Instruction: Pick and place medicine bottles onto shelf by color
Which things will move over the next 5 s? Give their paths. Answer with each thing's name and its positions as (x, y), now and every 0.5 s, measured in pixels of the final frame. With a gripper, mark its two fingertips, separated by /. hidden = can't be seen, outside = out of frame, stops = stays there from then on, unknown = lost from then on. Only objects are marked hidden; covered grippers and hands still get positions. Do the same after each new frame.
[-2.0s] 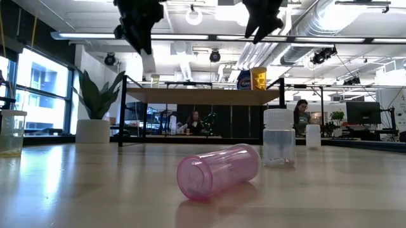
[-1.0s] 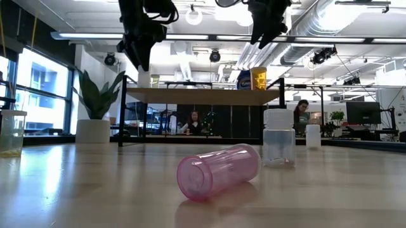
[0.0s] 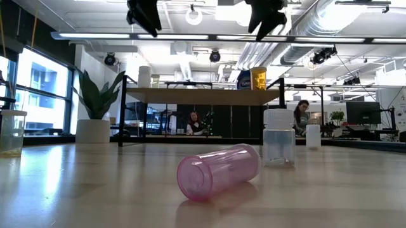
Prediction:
small amber pill bottle: hidden hidden hidden hidden hidden hidden hidden hidden (334, 77) (267, 47) (248, 40)
robot's left gripper: (156, 35)/(159, 30) (150, 28)/(152, 19) (148, 31)/(148, 18) (145, 23)/(143, 8) (145, 23)/(143, 8) (145, 24)/(143, 8) (145, 23)/(142, 9) (145, 25)/(143, 11) (148, 35)/(149, 23) (149, 41)/(151, 32) (148, 46)/(152, 37)
robot's right gripper: (250, 34)/(258, 41) (271, 26)/(281, 37) (307, 39)/(324, 49) (351, 64)/(376, 72) (388, 95)/outside outside outside outside (321, 66)/(332, 71) (255, 41)/(262, 46) (242, 34)/(246, 37)

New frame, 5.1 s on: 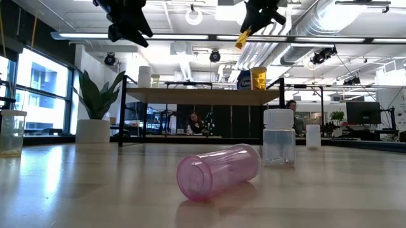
small amber pill bottle: (244, 38) (233, 44) (237, 60) (244, 78) (247, 80) (246, 81) stops
robot's left gripper: (148, 46)/(152, 38) (146, 49)/(151, 42) (145, 50)/(151, 43) (145, 50)/(151, 43) (145, 50)/(151, 43) (145, 50)/(151, 43) (145, 50)/(151, 43) (141, 52)/(146, 44) (107, 56)/(108, 46) (54, 60)/(49, 45) (28, 73)/(12, 62)
robot's right gripper: (241, 33)/(246, 36) (231, 36)/(235, 39) (232, 65)/(235, 68) (242, 73)/(245, 76) (245, 76)/(248, 78) (242, 80)/(245, 82) (241, 79)/(245, 81) (238, 73)/(244, 76) (238, 48)/(245, 53) (239, 26)/(246, 34) (236, 17)/(243, 26)

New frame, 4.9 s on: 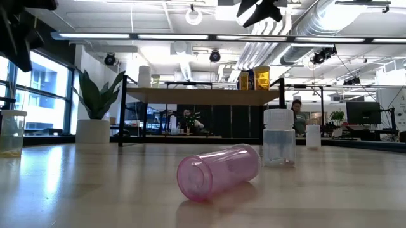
pale yellow translucent pill bottle: (11, 134) (11, 134) (11, 134) (11, 134) (11, 134) (10, 129) (73, 83) (135, 37) (142, 36) (150, 48) (155, 72)
robot's left gripper: (30, 73)/(15, 61) (17, 94)/(2, 87) (18, 110)/(7, 108) (29, 122)/(23, 124) (24, 125)/(21, 127) (25, 123)/(22, 122) (86, 75)/(86, 70) (136, 34)/(139, 31) (138, 27)/(142, 26) (152, 45)/(156, 44) (155, 70)/(159, 69)
robot's right gripper: (236, 18)/(243, 27) (235, 13)/(241, 23) (235, 13)/(241, 23) (235, 13)/(241, 23) (235, 13)/(241, 23) (235, 13)/(241, 23) (235, 13)/(241, 23) (236, 17)/(243, 25) (241, 27)/(247, 32) (248, 36)/(254, 39) (249, 37)/(256, 40)

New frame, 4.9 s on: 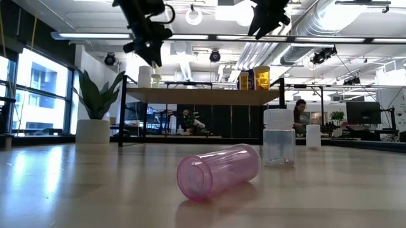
pale yellow translucent pill bottle: (155, 70) (155, 80) stops
robot's left gripper: (155, 66)/(159, 65) (154, 81)/(158, 81) (154, 83)/(158, 82) (152, 83)/(157, 83) (151, 81)/(158, 80) (149, 62)/(156, 60) (152, 41)/(157, 34) (156, 33)/(158, 20) (152, 23)/(151, 6) (146, 13)/outside (140, 14)/outside
robot's right gripper: (249, 37)/(255, 40) (249, 37)/(256, 40) (250, 38)/(257, 41) (252, 39)/(258, 42) (252, 39)/(259, 42) (251, 38)/(257, 42) (247, 28)/(252, 37) (252, 40)/(259, 51) (257, 39)/(267, 53) (260, 32)/(271, 53) (274, 71)/(279, 88)

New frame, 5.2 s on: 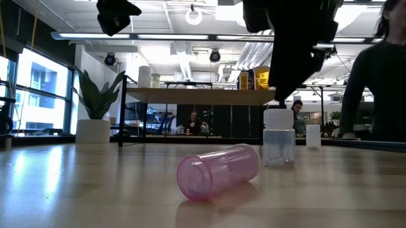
clear square bottle with white cap: (279, 138) (280, 137) (282, 137) (243, 81) (225, 64) (213, 56) (215, 67) (223, 80) (227, 82) stops
robot's left gripper: (140, 14)/outside (140, 14)/outside (140, 15)/outside (148, 28)/(147, 12) (152, 42)/(154, 30) (151, 48)/(155, 38) (149, 52)/(154, 44) (149, 52)/(154, 44) (149, 52)/(154, 44) stops
robot's right gripper: (276, 92)/(281, 104) (276, 124)/(282, 130) (277, 124)/(281, 128) (236, 68)/(241, 77) (207, 40)/(211, 46) (211, 51)/(213, 53) (212, 62)/(216, 65) (221, 77)/(224, 78) (224, 81)/(227, 82) stops

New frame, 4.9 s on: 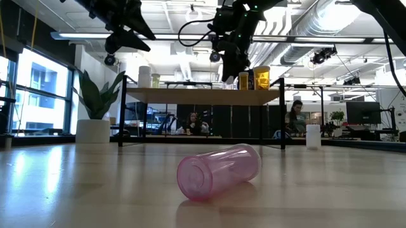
light pink pill bottle: hidden hidden hidden hidden hidden hidden hidden hidden (110, 53) (141, 40) (155, 32)
robot's left gripper: (150, 50)/(155, 40) (137, 58)/(142, 45) (101, 61)/(97, 44) (56, 65)/(37, 47) outside outside outside outside (90, 63)/(83, 55) (146, 33)/(145, 29) (153, 21)/(156, 20)
robot's right gripper: (223, 82)/(228, 85) (217, 70)/(223, 73) (212, 46)/(219, 51) (211, 35)/(218, 43) (209, 32)/(216, 41) (209, 32)/(217, 41) (209, 33)/(217, 41) (210, 33)/(217, 42) (214, 38)/(221, 45) (219, 42)/(226, 48) (221, 44)/(228, 50)

